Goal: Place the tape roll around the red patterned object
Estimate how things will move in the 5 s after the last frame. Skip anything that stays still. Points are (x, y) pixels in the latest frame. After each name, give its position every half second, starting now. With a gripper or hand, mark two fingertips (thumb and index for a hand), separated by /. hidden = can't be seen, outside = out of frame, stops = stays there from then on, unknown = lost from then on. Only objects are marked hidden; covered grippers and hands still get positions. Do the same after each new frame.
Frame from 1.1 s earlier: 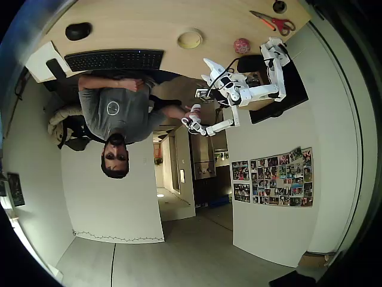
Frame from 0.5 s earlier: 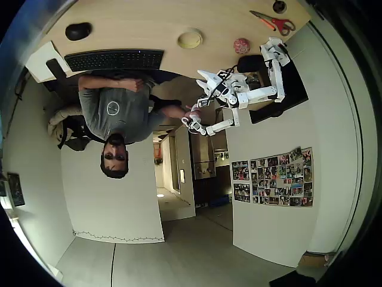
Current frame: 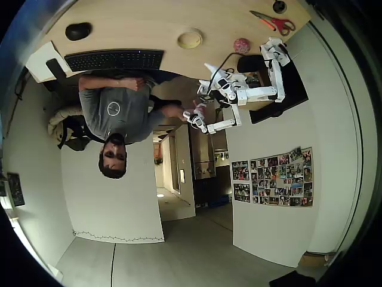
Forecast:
beige masking tape roll: (190, 39) (190, 39) (190, 39) (190, 39) (190, 39) (191, 39) (198, 43) (204, 57) (212, 75) (220, 73) (232, 68)
white robot gripper: (205, 63)/(199, 80) (219, 57)/(202, 74) (219, 48)/(199, 57) (214, 44)/(195, 49) (208, 42)/(192, 47) (205, 41)/(196, 44) (207, 43)/(203, 46) (217, 51)/(213, 56) (221, 65)/(219, 72) (227, 63)/(225, 70) (240, 59)/(238, 65)
human hand on the right: (194, 102)/(187, 115) (199, 99)/(192, 108) (196, 98)/(189, 103) (192, 98)/(186, 101) (189, 98)/(181, 101) (188, 99)/(181, 102) (191, 101)/(185, 107) (203, 103)/(198, 115) (205, 103)/(201, 114) (210, 99)/(207, 110) (217, 96)/(214, 106)

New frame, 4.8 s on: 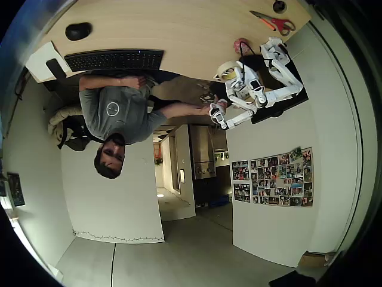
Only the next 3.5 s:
beige masking tape roll: (229, 71) (235, 63) (240, 55) (241, 52) (241, 53) (242, 47) stops
white robot gripper: (237, 62)/(235, 68) (245, 55)/(242, 60) (252, 50)/(248, 53) (254, 50)/(249, 52) (252, 51)/(248, 53) (252, 51)/(242, 54) (244, 60)/(228, 71) (239, 65)/(223, 75)
human hand on the right: (216, 97)/(213, 108) (219, 96)/(216, 104) (222, 94)/(218, 100) (221, 94)/(217, 99) (221, 94)/(217, 99) (221, 94)/(215, 100) (216, 102)/(207, 112) (215, 106)/(206, 115)

